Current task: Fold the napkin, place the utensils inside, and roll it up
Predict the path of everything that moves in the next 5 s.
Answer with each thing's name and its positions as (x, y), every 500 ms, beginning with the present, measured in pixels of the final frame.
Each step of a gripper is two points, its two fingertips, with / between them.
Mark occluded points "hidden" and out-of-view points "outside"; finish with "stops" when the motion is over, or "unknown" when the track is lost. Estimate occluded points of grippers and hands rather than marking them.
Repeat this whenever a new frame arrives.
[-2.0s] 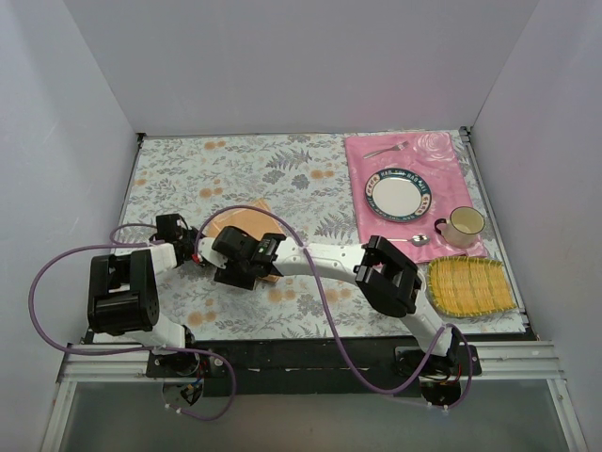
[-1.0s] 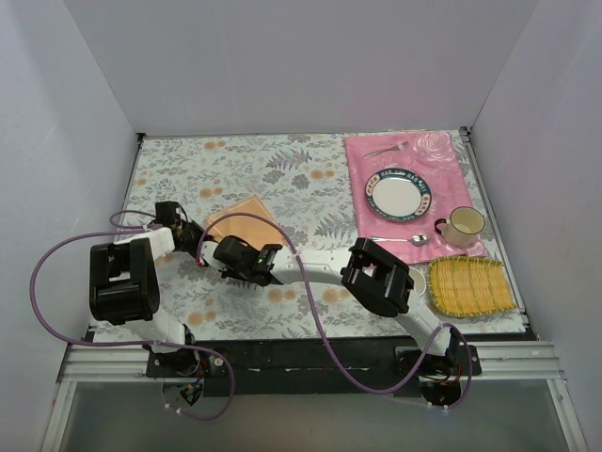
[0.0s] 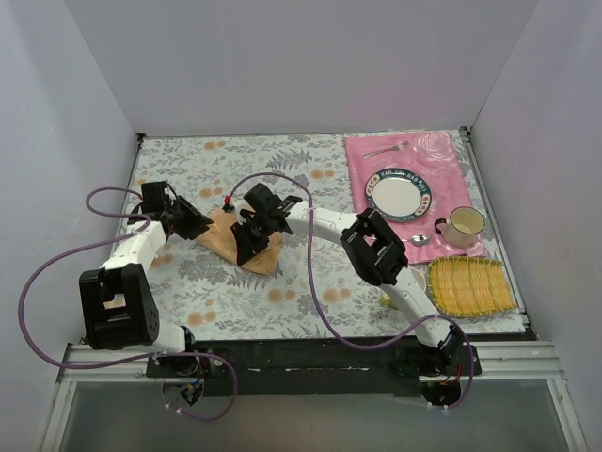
robot's left gripper: (209, 227)/(213, 221) (225, 240)/(227, 237) (229, 247)/(230, 245) stops
robot's right gripper: (239, 265)/(241, 263) (242, 271)/(243, 272) (241, 270)/(243, 271) (247, 262)/(254, 260) (270, 261)/(275, 260) (262, 255)/(268, 254) (257, 236)/(258, 236) (278, 244)/(278, 244) (265, 244)/(283, 229) (241, 278)/(250, 258) (247, 270)/(249, 267)

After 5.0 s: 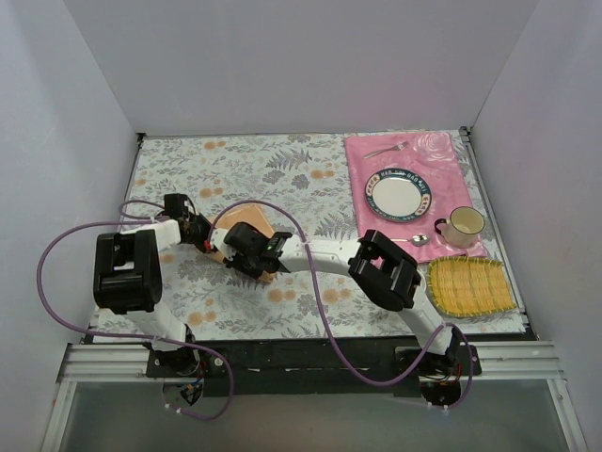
orange napkin: (245, 242) (235, 245) (242, 256) stops
robot's left gripper: (230, 244)/(231, 242) (195, 229)/(204, 215) (197, 269)/(209, 251) (218, 271)/(227, 260) (223, 263)/(227, 259) (226, 262)/(230, 257) (229, 268)/(232, 264) (228, 266)/(232, 262) (207, 255)/(231, 235) (210, 257)/(228, 238) (215, 267)/(227, 254)
robot's right gripper: (247, 270)/(249, 267) (235, 276)/(236, 275) (240, 285)/(242, 285) (238, 283)/(239, 284) (237, 277)/(246, 276) (240, 282)/(253, 263) (237, 283)/(247, 264) (242, 272)/(242, 272) (238, 270)/(238, 270) (241, 273)/(241, 273) (245, 273)/(245, 273)

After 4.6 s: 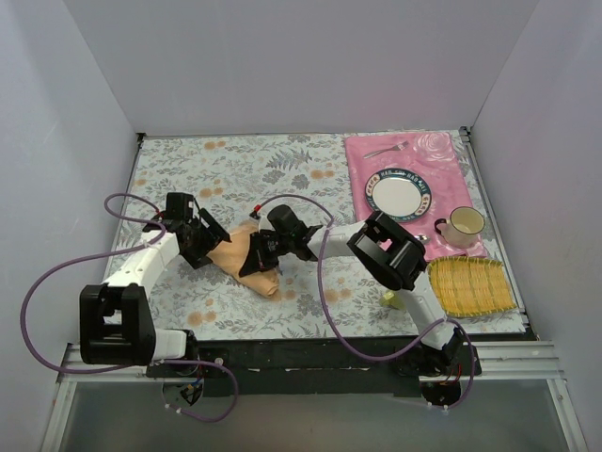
robot's left gripper: (211, 260)/(229, 241) (215, 267)/(225, 256) (217, 258)/(221, 254) (215, 258)/(219, 254) (215, 262)/(219, 258) (216, 260)/(221, 256) (203, 248)/(220, 232) (206, 239)/(219, 226) (226, 239)/(231, 233) (227, 246)/(231, 241) (226, 247)/(231, 242)
robot's right gripper: (242, 273)/(242, 273) (246, 274)/(246, 274) (247, 271)/(254, 265) (238, 282)/(248, 261) (235, 285)/(243, 264) (241, 272)/(242, 269) (240, 267)/(241, 264) (241, 264)/(242, 263) (246, 266)/(247, 266) (253, 265)/(259, 262) (271, 267)/(279, 260)

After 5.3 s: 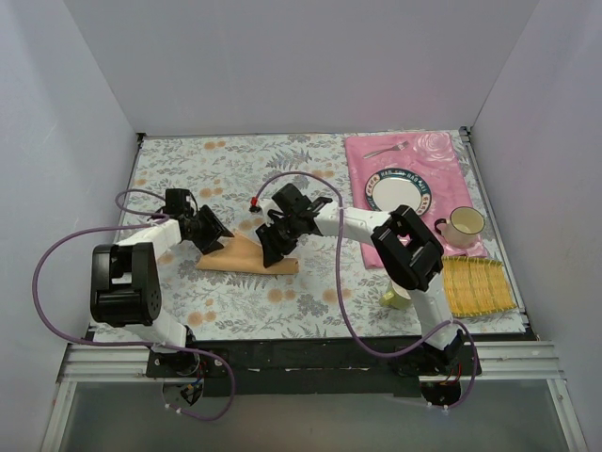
robot's left gripper: (223, 245)/(232, 235) (222, 234)/(234, 223) (215, 254)/(225, 244) (211, 248)/(220, 238) (211, 246)/(220, 237) (207, 246)/(220, 232) (194, 234)/(209, 218) (213, 234)/(224, 221) stops
robot's right gripper: (265, 265)/(271, 259) (259, 266)/(261, 265) (258, 268)/(261, 268) (242, 271)/(252, 254) (245, 271)/(250, 250) (243, 259)/(244, 255) (241, 255)/(243, 253) (244, 262)/(246, 262) (246, 259)/(252, 258) (247, 260)/(258, 245) (247, 263)/(253, 243)

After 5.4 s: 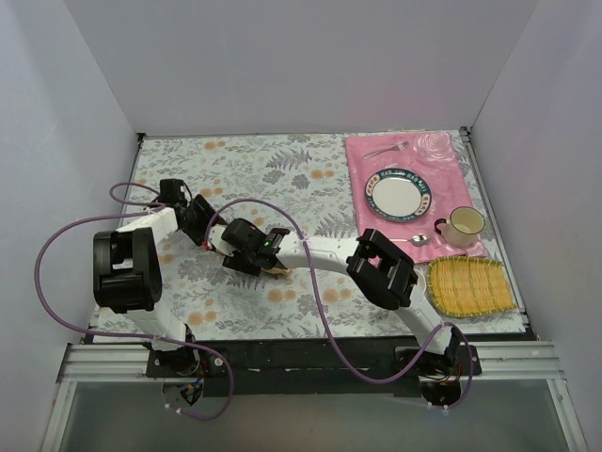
robot's left gripper: (215, 237)/(226, 224) (204, 228)/(221, 212) (223, 230)/(237, 215) (232, 235)/(245, 221) (233, 236)/(245, 222) (232, 236)/(245, 223) (226, 224)/(240, 209) (209, 228)/(225, 208) (210, 232)/(226, 213) (222, 229)/(238, 211) (234, 235)/(247, 218)
robot's right gripper: (250, 264)/(256, 246) (249, 259)/(252, 255) (253, 258)/(255, 258) (254, 261)/(258, 263) (255, 251)/(268, 245) (253, 264)/(264, 246) (253, 272)/(262, 251) (257, 278)/(264, 258) (259, 270)/(263, 262) (261, 258)/(264, 256) (260, 268)/(263, 268)

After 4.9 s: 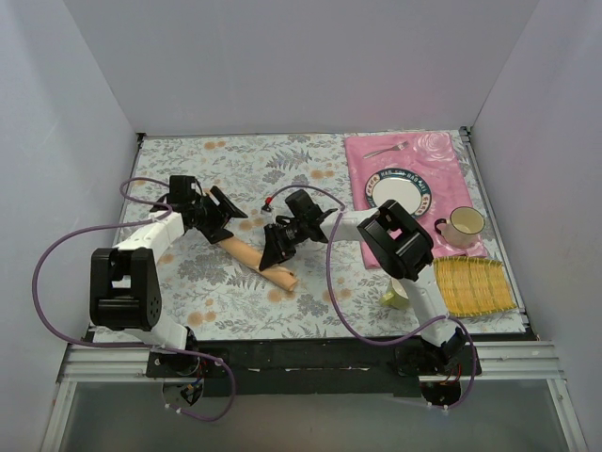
orange napkin: (257, 262) (258, 263) (257, 262) (251, 265) (254, 265) (261, 251) (265, 252) (265, 255) (265, 260) hidden (271, 236)
robot's left gripper: (233, 233)/(246, 216) (233, 242)/(247, 225) (233, 242)/(246, 225) (232, 242)/(246, 225) (226, 232)/(241, 216) (227, 236)/(241, 219) (232, 238)/(245, 221) (230, 238)/(244, 220) (220, 234)/(233, 215) (221, 232)/(233, 213) (225, 229)/(236, 210)
robot's right gripper: (260, 268)/(262, 268) (258, 265)/(265, 264) (250, 264)/(262, 248) (251, 269)/(260, 249) (255, 270)/(261, 259) (262, 253)/(268, 250) (260, 256)/(272, 248) (258, 263)/(271, 243) (266, 267)/(276, 242) (271, 259)/(277, 247) (274, 246)/(278, 243)

